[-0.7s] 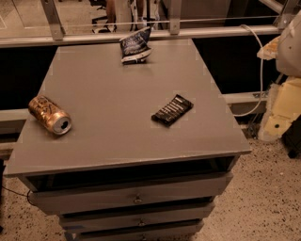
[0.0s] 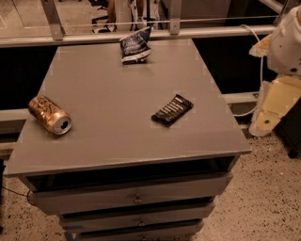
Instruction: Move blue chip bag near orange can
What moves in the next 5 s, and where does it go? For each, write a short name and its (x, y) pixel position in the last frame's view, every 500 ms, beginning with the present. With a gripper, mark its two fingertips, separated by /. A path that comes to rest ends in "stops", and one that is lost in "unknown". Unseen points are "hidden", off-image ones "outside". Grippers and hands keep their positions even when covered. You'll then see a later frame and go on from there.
blue chip bag: (135, 46) (135, 46) (135, 46) (135, 46) (135, 46) (135, 46) (135, 46) (135, 46) (135, 46) (133, 46) (129, 45)
robot gripper with yellow fingers: (255, 133)/(250, 52) (232, 116)/(234, 42) (210, 98)/(217, 33) (190, 84)/(206, 28) (172, 67)/(198, 28) (154, 51)/(178, 24) (136, 45)/(158, 24) (127, 49)/(147, 28) (124, 50)/(143, 31) (128, 47)/(139, 35) (133, 42)/(136, 39)

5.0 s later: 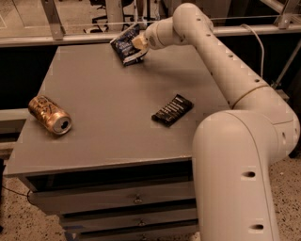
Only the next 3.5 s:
blue chip bag: (129, 45) (129, 40) (121, 38) (109, 49) (99, 61) (92, 71) (87, 76) (91, 85)
robot gripper with yellow fingers: (133, 42)/(136, 39) (132, 37)/(135, 34) (127, 36)/(130, 32) (119, 45)/(121, 40) (111, 56)/(113, 51) (104, 66)/(107, 60) (99, 70)/(102, 64) (97, 84)/(102, 56)

